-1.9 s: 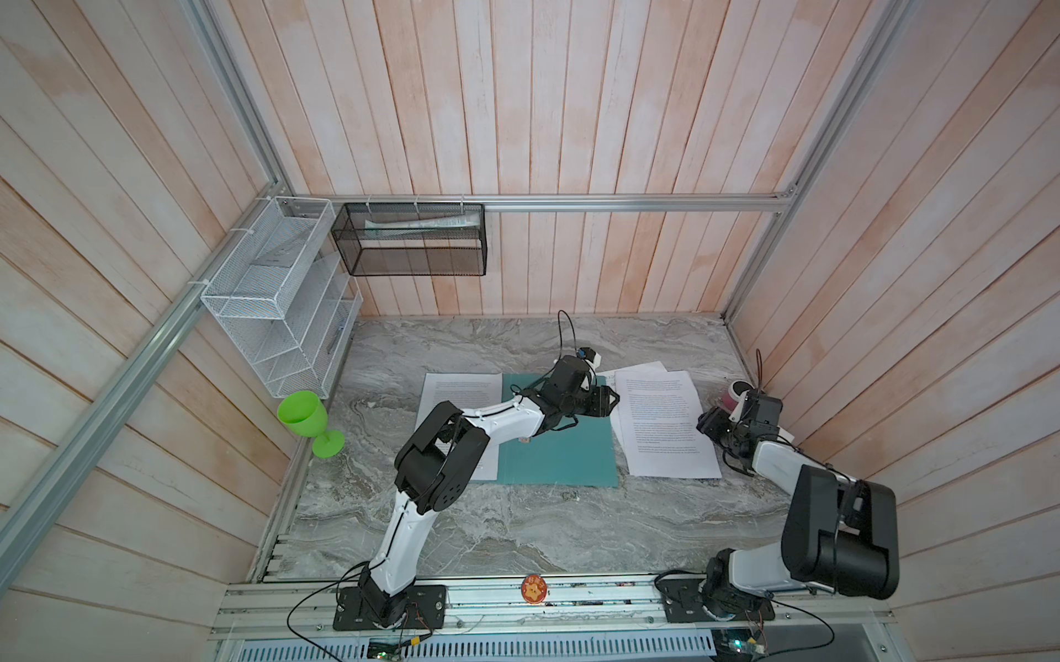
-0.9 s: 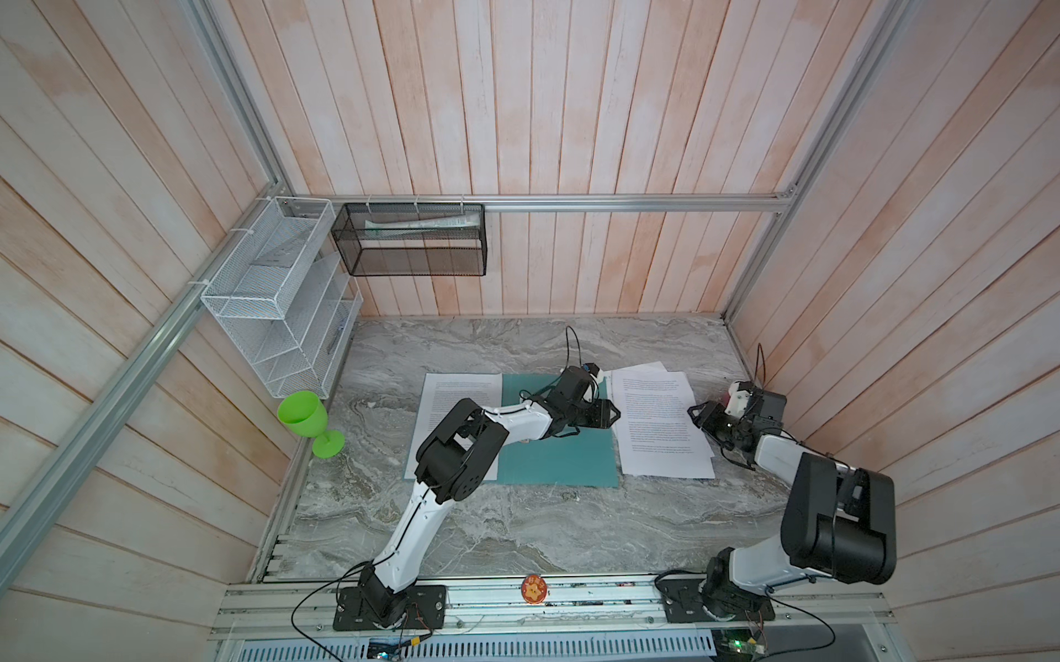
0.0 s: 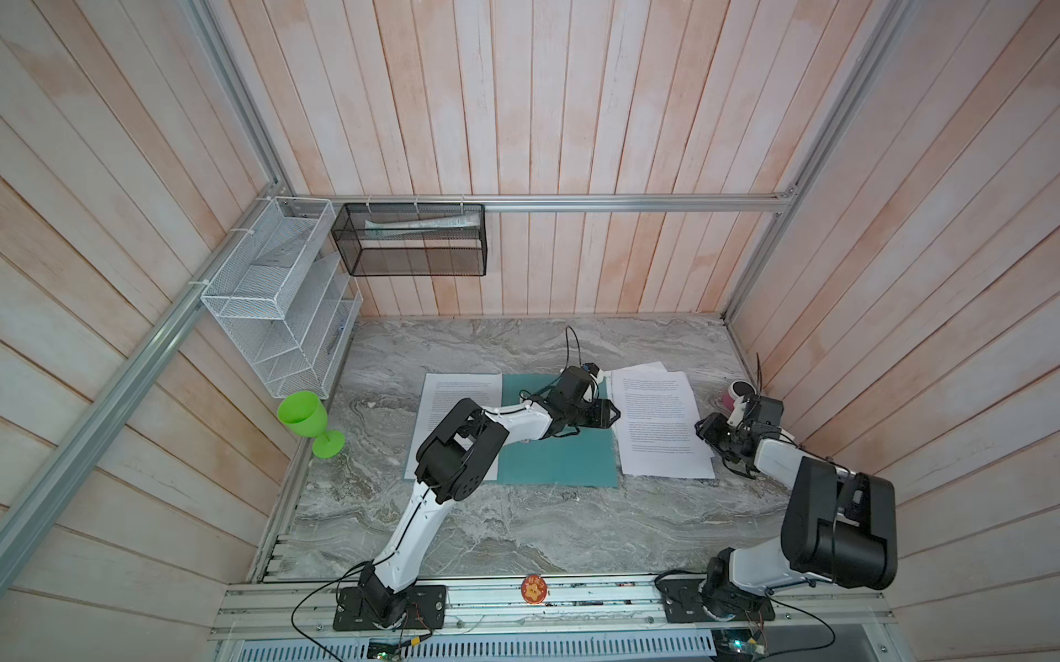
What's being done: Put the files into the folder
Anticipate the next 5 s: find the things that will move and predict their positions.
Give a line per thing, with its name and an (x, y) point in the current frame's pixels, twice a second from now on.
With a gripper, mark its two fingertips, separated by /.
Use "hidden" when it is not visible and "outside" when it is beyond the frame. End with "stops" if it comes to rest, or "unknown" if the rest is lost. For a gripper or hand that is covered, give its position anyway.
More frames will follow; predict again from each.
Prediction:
white sheet with dense paragraphs: (659, 424) (656, 422) (654, 422) (652, 421) (646, 420) (643, 420) (637, 419) (638, 421) (638, 422) (637, 413) (608, 393)
robot's left gripper: (604, 414)/(620, 415) (604, 414)/(619, 415) (603, 415)/(619, 415) (602, 412)/(617, 412) (600, 411)/(615, 411) (600, 411)/(615, 411) (600, 410)/(614, 411) (599, 410)/(614, 410) (597, 409)/(612, 409) (582, 403)/(596, 402) (561, 369)/(576, 367)
robot's right gripper: (697, 425)/(712, 437) (692, 428)/(704, 439) (694, 426)/(706, 437) (685, 407)/(693, 416) (679, 404)/(685, 412) (671, 406)/(679, 414) (663, 402)/(670, 409) (667, 411)/(676, 418) (666, 416)/(673, 422) (660, 410)/(660, 410) (643, 372)/(643, 372)

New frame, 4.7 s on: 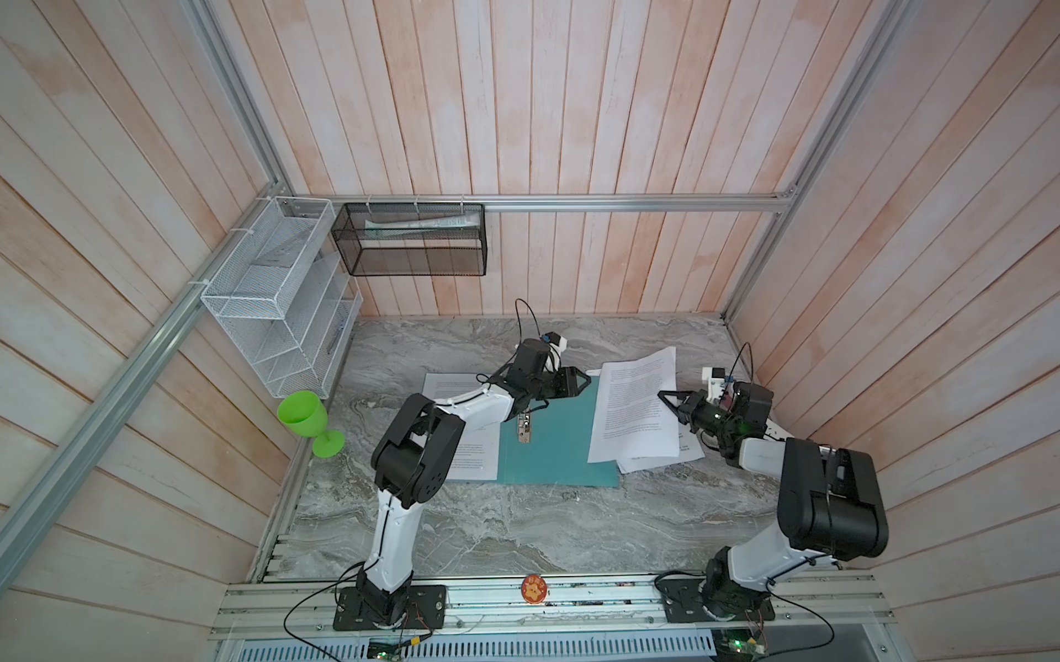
white sheet with dense paragraphs: (636, 407) (590, 383) (556, 372) (561, 393) (567, 414) (569, 425) stops
robot's left gripper: (577, 382)/(591, 381) (535, 386)/(557, 383) (484, 411)/(509, 406) (485, 417)/(509, 411) (488, 420)/(512, 414) stops
robot's right gripper: (660, 393)/(660, 394) (613, 359)/(613, 359) (579, 364)/(579, 364) (588, 419)/(588, 419) (597, 415)/(598, 416) (600, 419)/(600, 419) (591, 413)/(591, 413) (589, 417)/(589, 417) (590, 419)/(590, 419) (586, 418)/(587, 418) (615, 398)/(631, 405)

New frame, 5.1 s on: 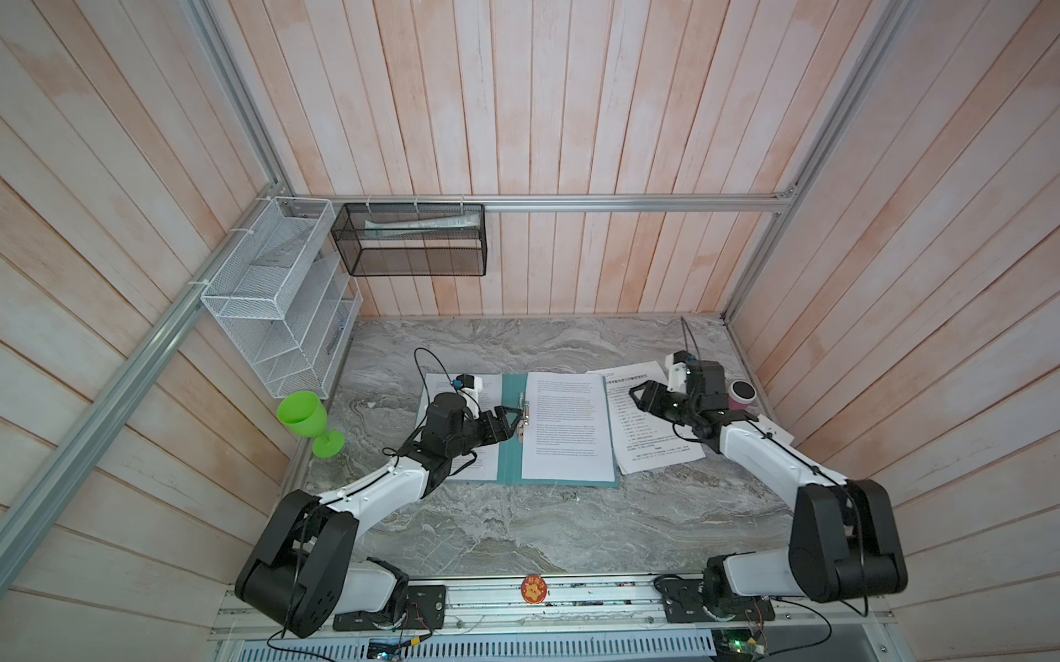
white sheet with bold heading: (646, 415) (646, 415) (646, 415) (646, 415) (646, 415) (646, 415) (647, 412) (653, 403) (663, 389) (627, 380) (591, 399)
robot's left gripper: (498, 419)/(522, 413) (589, 401)/(615, 403) (607, 413)/(631, 415) (607, 422)/(631, 424) (605, 424)/(629, 425) (598, 420)/(620, 420) (595, 418)/(616, 418) (589, 408)/(611, 407) (580, 382)/(603, 382) (527, 398)/(551, 396) (511, 411)/(534, 407)
robot's right gripper: (631, 391)/(649, 399) (700, 376)/(720, 389) (684, 388)/(699, 398) (677, 399)/(692, 408) (671, 401)/(681, 409) (666, 404)/(672, 412) (665, 407)/(665, 408) (675, 386)/(675, 387) (687, 370)/(687, 370) (643, 360)/(643, 360) (613, 398)/(613, 398)

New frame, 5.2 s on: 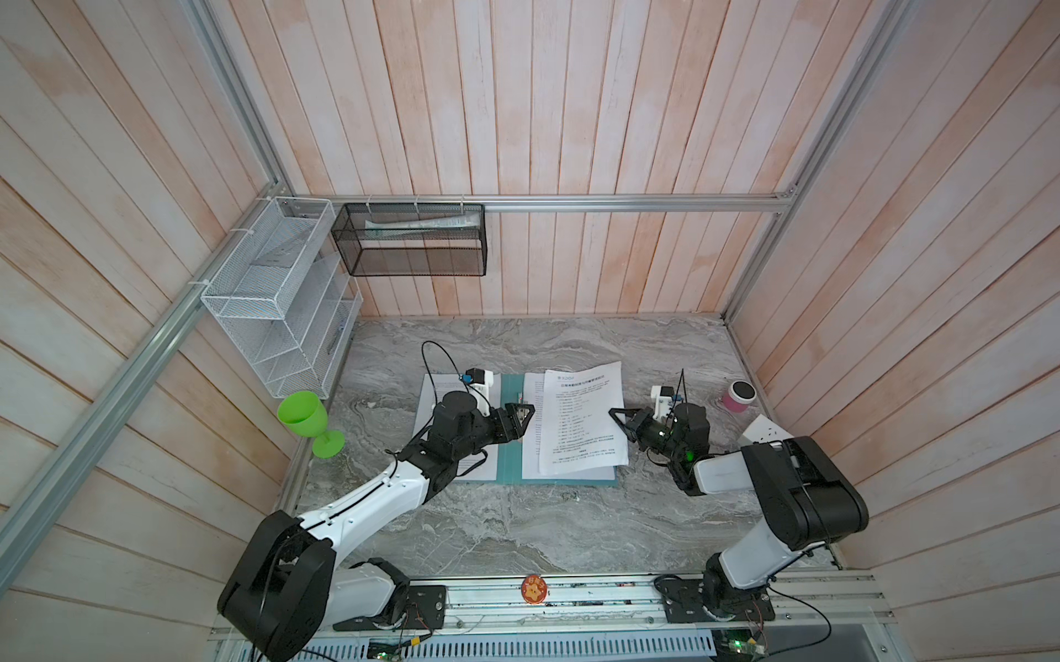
robot's left gripper: (510, 413)/(533, 409) (510, 416)/(533, 412) (510, 416)/(533, 412) (510, 417)/(533, 412) (510, 418)/(533, 413) (510, 418)/(533, 413) (509, 418)/(532, 413) (497, 413)/(521, 408) (491, 394)/(512, 390) (508, 384)/(524, 381) (516, 393)/(530, 390)
robot's right gripper: (611, 411)/(611, 411) (602, 414)/(602, 414) (596, 420)/(596, 420) (594, 417)/(594, 418) (591, 421)/(592, 422) (597, 419)/(605, 425) (617, 409)/(627, 413) (580, 411)/(590, 412) (563, 426)/(569, 427) stops

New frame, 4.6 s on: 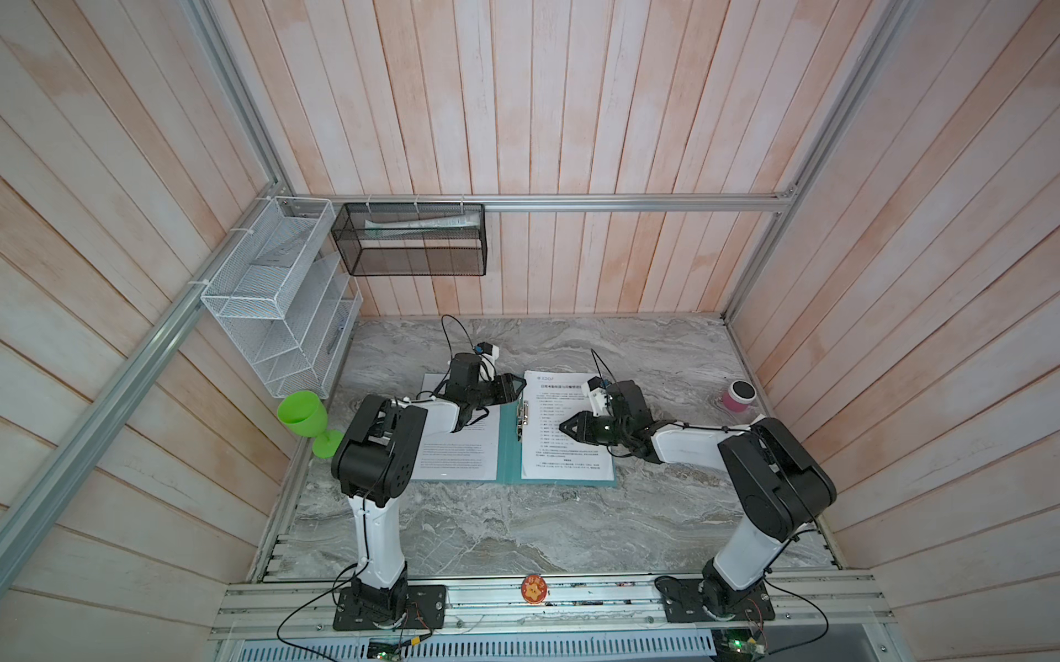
robot's left gripper: (511, 385)/(526, 383) (517, 393)/(530, 391) (519, 396)/(532, 393) (523, 396)/(534, 393) (524, 391)/(535, 388) (528, 392)/(540, 390) (515, 387)/(529, 385) (513, 431)/(531, 429) (510, 439)/(524, 437) (516, 428)/(525, 426) (517, 425)/(522, 424)

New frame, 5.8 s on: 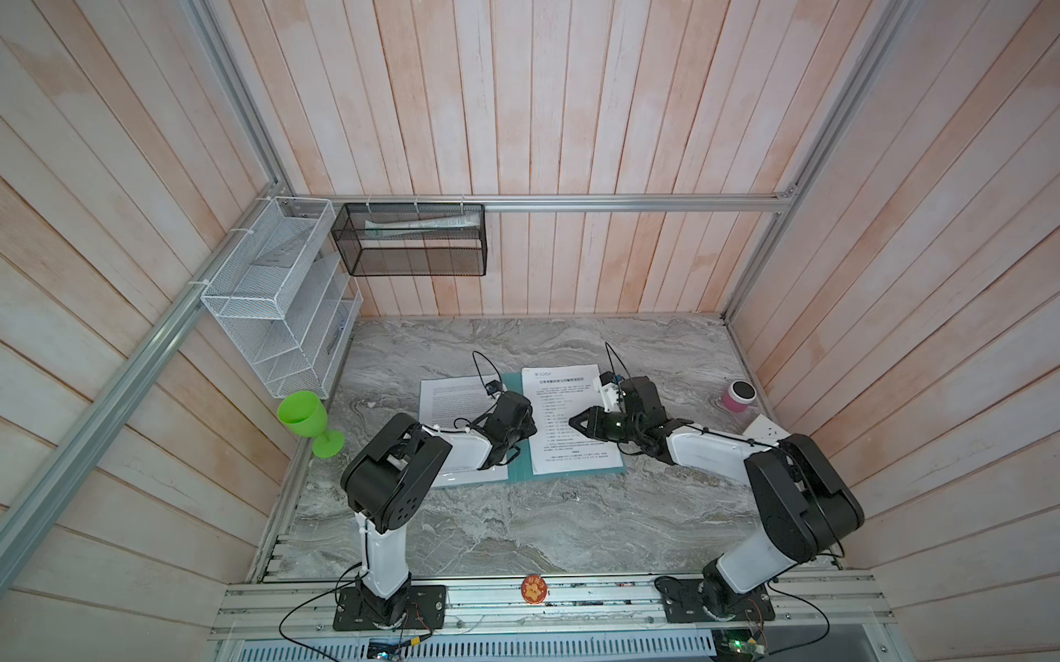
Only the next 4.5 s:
robot's left gripper: (521, 421)/(527, 418) (517, 428)/(536, 424) (472, 435)/(489, 430) (468, 441)/(483, 436) stops
robot's right gripper: (570, 422)/(574, 423) (567, 407)/(570, 409) (548, 400)/(550, 402) (529, 416)/(531, 419) (524, 419)/(526, 422) (520, 414)/(522, 417) (518, 417)/(520, 420) (519, 419)/(520, 420) (523, 431)/(523, 431) (525, 436)/(525, 436)

